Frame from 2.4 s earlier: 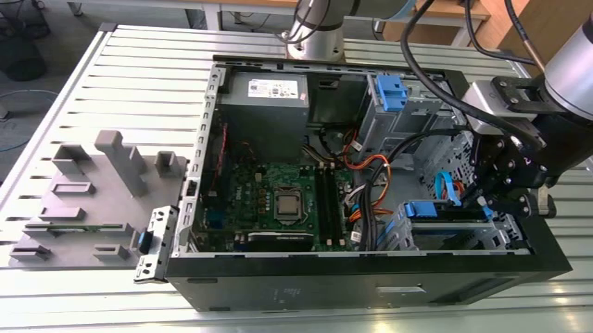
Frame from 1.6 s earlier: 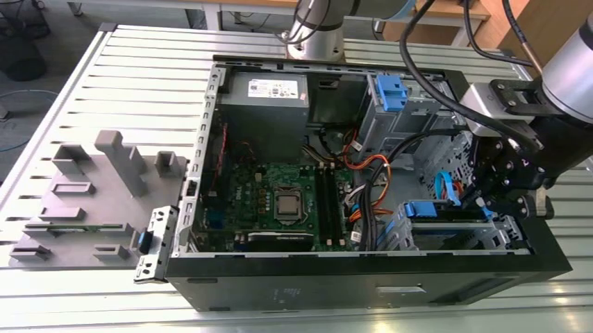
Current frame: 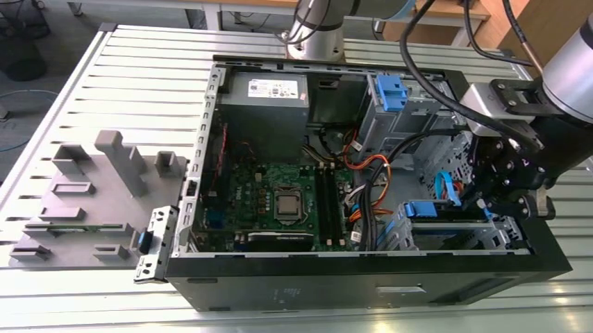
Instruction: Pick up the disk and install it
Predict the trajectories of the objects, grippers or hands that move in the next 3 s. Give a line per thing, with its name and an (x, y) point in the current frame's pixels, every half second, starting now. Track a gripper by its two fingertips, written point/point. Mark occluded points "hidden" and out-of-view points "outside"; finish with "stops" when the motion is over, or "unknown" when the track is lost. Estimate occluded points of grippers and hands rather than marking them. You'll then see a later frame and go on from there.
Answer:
gripper: (471, 197)/(475, 207) (477, 192)/(481, 201) (483, 185)/(488, 194) stops

